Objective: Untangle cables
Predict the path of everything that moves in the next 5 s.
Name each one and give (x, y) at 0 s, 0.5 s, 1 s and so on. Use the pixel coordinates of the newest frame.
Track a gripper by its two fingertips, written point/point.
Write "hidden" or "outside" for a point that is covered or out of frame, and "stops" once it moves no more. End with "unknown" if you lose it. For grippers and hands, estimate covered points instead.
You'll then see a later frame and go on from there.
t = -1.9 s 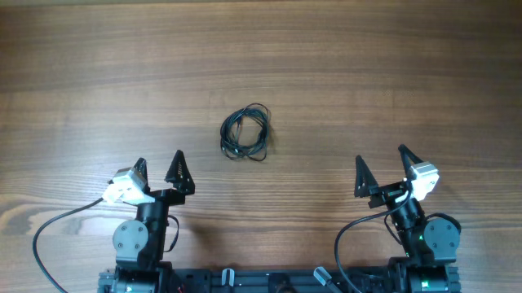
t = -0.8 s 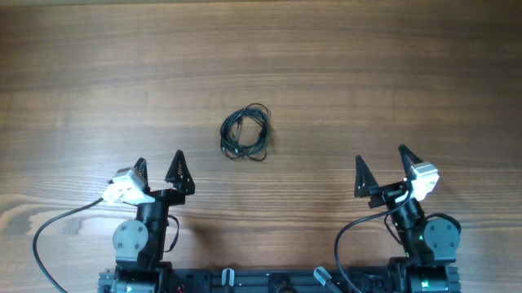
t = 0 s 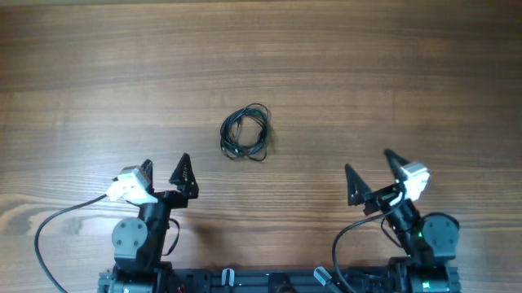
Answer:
thin black cable: (245, 133) (245, 133) (245, 133) (245, 133) (251, 131) (252, 133) (253, 138) (253, 143) (252, 141) (247, 134) (241, 138)
black USB cable: (245, 133) (245, 133) (245, 133) (245, 133) (251, 131) (253, 130) (254, 130) (256, 135) (255, 134) (251, 126) (248, 131)
robot's left gripper: (151, 160)/(186, 154) (158, 142)/(196, 132) (198, 131)/(218, 124) (220, 138)/(227, 131) (231, 131)/(231, 131) (234, 105)/(234, 105) (231, 110)/(231, 110) (239, 120)/(239, 120) (240, 118)/(240, 118) (238, 114)/(238, 114) (220, 117)/(220, 117)
robot's right gripper: (347, 166)/(384, 151) (356, 173)/(393, 160) (356, 106)/(391, 115) (350, 107)/(375, 119) (350, 109)/(375, 121) (299, 100)/(316, 101) (242, 122)/(255, 122) (240, 116)/(251, 117) (248, 114)/(257, 116) (232, 111)/(240, 113) (283, 85)/(284, 85)

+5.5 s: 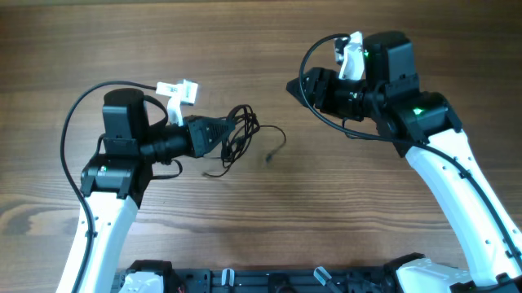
black cable: (240, 136) (234, 123) (231, 121) (250, 126) (247, 132) (241, 124) (233, 121) (241, 123) (240, 139) (238, 114) (230, 100)
thin black cable: (235, 142) (226, 134) (224, 132) (248, 136) (240, 141) (231, 133) (224, 132) (235, 133) (234, 143) (232, 124) (224, 113)
black USB cable: (244, 135) (240, 123) (236, 121) (259, 126) (252, 133) (247, 125) (237, 121) (249, 123) (245, 142) (243, 116) (235, 101)
robot's left gripper: (233, 125)/(233, 125) (224, 105)/(224, 105) (223, 104)/(223, 104) (217, 119)/(217, 119) (238, 135)/(238, 135) (224, 102)/(224, 102) (223, 101)/(223, 101) (221, 114)/(221, 114) (237, 133)/(237, 133) (233, 91)/(233, 91) (232, 87)/(232, 87)
robot's right gripper: (288, 87)/(307, 94) (236, 110)/(250, 115) (217, 106)/(225, 110) (276, 94)/(276, 94) (291, 84)/(312, 95) (245, 111)/(263, 117) (223, 102)/(232, 107) (260, 111)/(260, 111) (282, 77)/(309, 86) (269, 110)/(298, 111) (236, 100)/(262, 103)

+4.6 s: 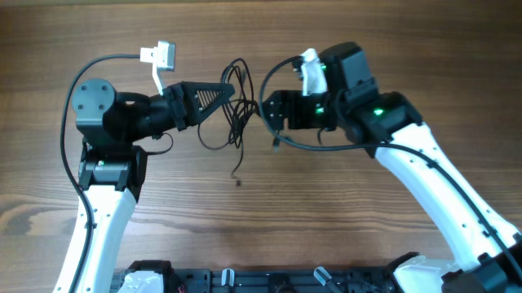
black cable: (238, 107) (228, 98) (222, 93) (232, 98) (241, 102) (260, 119) (265, 126) (232, 115) (228, 119) stops
thin black cable: (232, 119) (222, 111) (217, 105) (232, 105) (247, 106) (263, 126) (266, 135) (235, 118) (231, 119) (230, 125) (226, 126)
black USB cable: (243, 108) (233, 99) (230, 93) (253, 97) (276, 101) (281, 113) (275, 120) (245, 114) (243, 115) (244, 119) (240, 119)
robot's left gripper: (232, 89)/(232, 89) (231, 86)/(231, 86) (230, 85)/(230, 85) (192, 73)/(192, 73) (171, 96)/(171, 96) (225, 130)/(240, 128) (254, 120)/(273, 123) (237, 103)/(238, 103) (208, 112)/(208, 111) (214, 112)/(214, 112) (214, 112)/(214, 112)
robot's right gripper: (257, 111)/(285, 110) (232, 90)/(256, 95) (210, 81)/(230, 86) (273, 111)/(281, 115) (357, 105)/(358, 106) (294, 114)/(294, 114) (288, 114)/(288, 113) (334, 130)/(335, 130) (302, 110)/(324, 112) (235, 119)/(250, 128) (228, 121)/(234, 125)

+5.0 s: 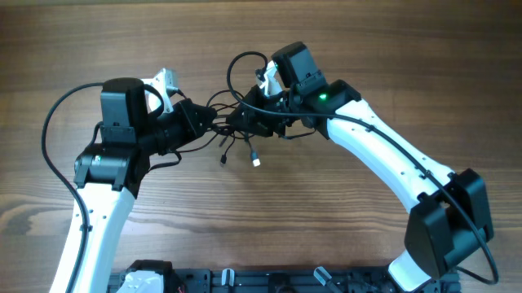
black cable: (228, 122) (233, 118) (241, 131) (248, 144) (260, 144) (240, 123) (220, 116) (218, 122) (215, 122) (207, 109) (272, 98)
thin black cable: (226, 126) (234, 120) (239, 135) (244, 150) (257, 153) (241, 132) (223, 127) (217, 136) (213, 134) (206, 117) (220, 107)
black USB cable: (240, 119) (243, 116) (249, 121) (256, 126) (276, 131) (283, 117) (270, 117) (232, 123) (222, 124) (217, 111) (290, 101)
robot's left gripper: (214, 112)/(214, 112) (223, 111)/(223, 111) (193, 102)/(210, 93) (225, 114)/(245, 115) (260, 138)/(265, 140) (195, 74)/(195, 74) (163, 85)/(163, 85) (199, 78)/(199, 78) (192, 73)/(192, 73) (180, 73)/(180, 73) (116, 88)/(116, 88)
robot's right gripper: (228, 121)/(234, 125) (265, 142)/(265, 142) (271, 136)/(272, 136) (259, 106)/(260, 106) (271, 114)/(271, 114) (386, 130)/(387, 130) (407, 119)/(409, 120) (323, 101)/(342, 103) (211, 117)/(234, 120) (207, 121)/(208, 122) (342, 87)/(342, 87)

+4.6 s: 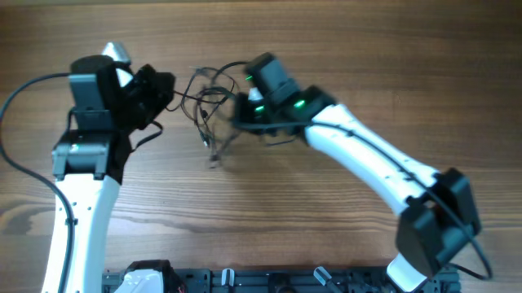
black cable: (206, 106) (289, 97) (338, 104) (330, 123) (314, 124) (238, 90) (228, 91) (186, 72) (189, 73) (155, 82) (200, 96)
thin black cable: (204, 112) (224, 106) (248, 120) (260, 148) (249, 151) (219, 158) (208, 167) (188, 157) (188, 158) (182, 153) (192, 161)
black USB cable: (216, 108) (308, 100) (355, 103) (340, 115) (333, 112) (273, 114) (254, 155) (217, 142) (222, 140) (210, 141) (235, 160)
robot's left gripper: (172, 76)/(172, 76) (117, 91)/(117, 91) (141, 95)/(152, 88) (234, 86)/(260, 93) (296, 97)/(308, 100) (224, 38)/(224, 38) (192, 8)/(192, 8) outside outside (38, 8)/(38, 8) (154, 17)/(154, 17)
robot's right gripper: (234, 119)/(234, 119) (351, 84)/(351, 84) (374, 78)/(374, 78) (336, 70)/(336, 70) (334, 77)/(334, 77) (339, 74)/(376, 83) (292, 98)/(322, 83) (250, 107)/(279, 103) (212, 125)/(239, 126) (241, 111)/(266, 122) (217, 117)/(231, 86)

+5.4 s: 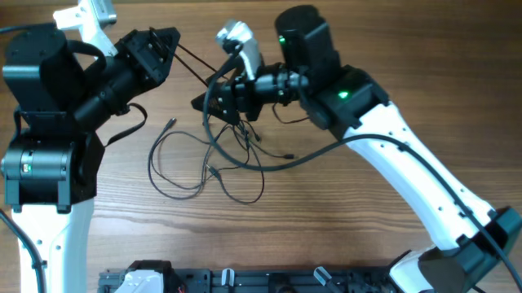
black cable: (224, 102) (252, 135) (262, 149) (261, 149) (242, 129) (187, 95) (132, 94) (122, 96) (121, 87) (54, 93) (59, 83)
thin black cable: (196, 161) (201, 162) (210, 165) (213, 165) (208, 156) (201, 133) (217, 125) (237, 143) (237, 161) stops
black USB cable: (246, 161) (259, 137) (281, 131) (285, 127) (289, 109) (318, 86) (379, 105) (404, 127) (385, 128) (378, 128) (377, 129)
robot's left gripper: (177, 33)/(177, 33) (196, 82)/(214, 72) (247, 111)/(265, 107) (250, 120)/(265, 135) (275, 125)/(276, 126) (140, 42)/(141, 42) (57, 47)/(57, 47) (50, 42)/(50, 42) (59, 11)/(59, 11) outside outside/(15, 58)
robot's right gripper: (195, 103)/(206, 85) (248, 56)/(249, 56) (298, 55)/(299, 55) (304, 60)/(305, 60) (303, 64)/(303, 64) (460, 79)/(460, 80) outside (484, 85)/(484, 85) (381, 72)/(400, 80) (373, 79)/(397, 88) (374, 83)/(403, 95)

